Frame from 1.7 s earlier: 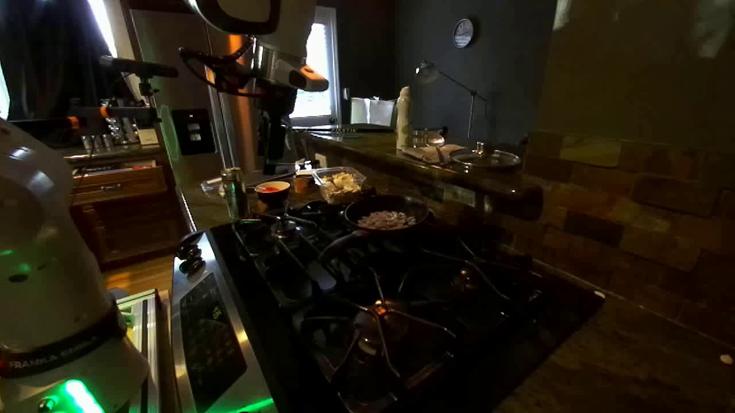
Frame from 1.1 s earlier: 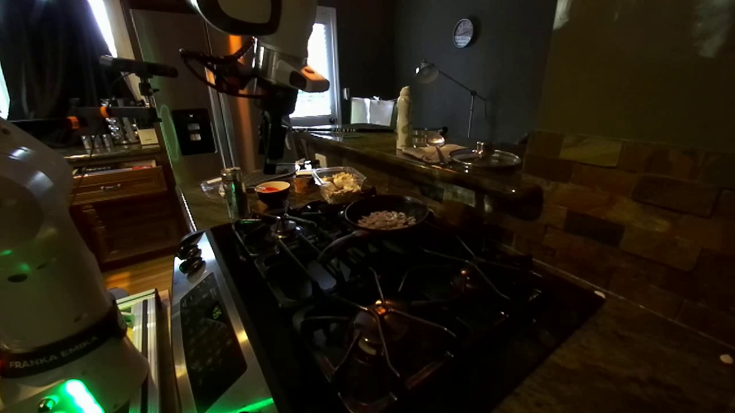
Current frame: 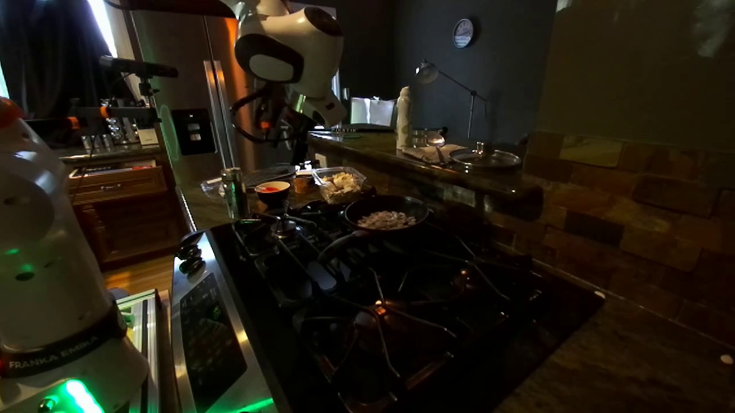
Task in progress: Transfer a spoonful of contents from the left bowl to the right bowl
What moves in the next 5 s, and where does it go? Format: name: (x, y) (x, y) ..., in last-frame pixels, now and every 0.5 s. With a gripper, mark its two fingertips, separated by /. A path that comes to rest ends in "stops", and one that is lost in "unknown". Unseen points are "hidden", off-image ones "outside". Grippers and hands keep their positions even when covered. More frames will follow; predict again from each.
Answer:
gripper: (295, 165)/(293, 139) (294, 157)/(289, 124) (308, 154)/(297, 121) (330, 163)/(310, 137) (332, 172)/(312, 147) (331, 173)/(312, 148) (332, 173)/(312, 148) (329, 180)/(311, 155) (333, 185)/(316, 159) (333, 187)/(319, 164) (331, 185)/(321, 168)

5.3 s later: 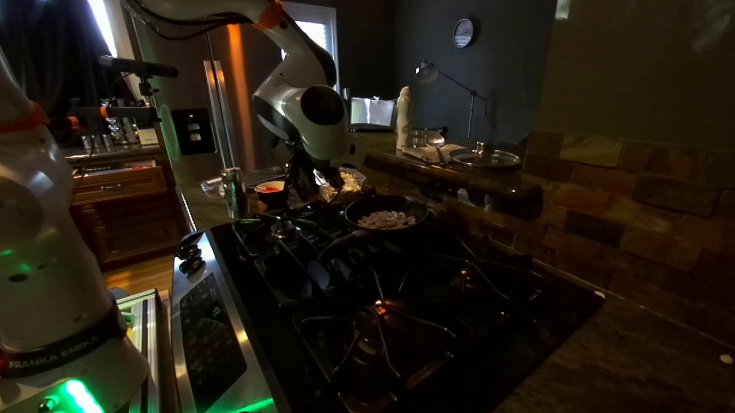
metal spoon: (320, 179) (324, 179) (325, 176) (335, 176) (332, 179) (322, 184) (322, 184) (326, 184) (332, 185) stops
gripper: (328, 180)/(324, 174) (329, 174)/(328, 173) (346, 152)/(346, 152) (335, 167)/(334, 167) (324, 171)/(323, 171) (308, 180)/(307, 180) (309, 179)/(309, 179) (308, 178)/(308, 178) (320, 177)/(320, 176) (323, 174)/(324, 173) (320, 167)/(320, 166)

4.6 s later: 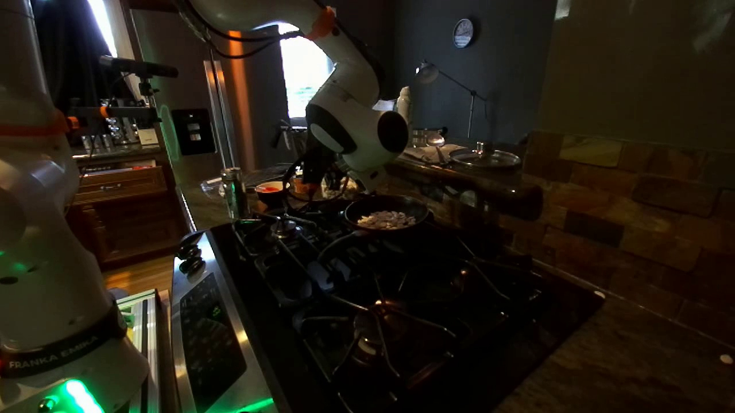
metal spoon: (334, 187) (336, 188) (337, 189) (339, 191) (340, 194) (340, 194) (341, 195) hidden (334, 197) (342, 198) (353, 203)
gripper: (323, 173)/(323, 172) (320, 167)/(320, 166) (322, 174)/(322, 173) (327, 181)/(327, 180) (331, 181)/(331, 180) (325, 169)/(325, 168) (329, 161)/(330, 160) (327, 176)/(327, 174) (335, 186)/(335, 185) (353, 194)/(353, 193) (363, 202)/(362, 201)

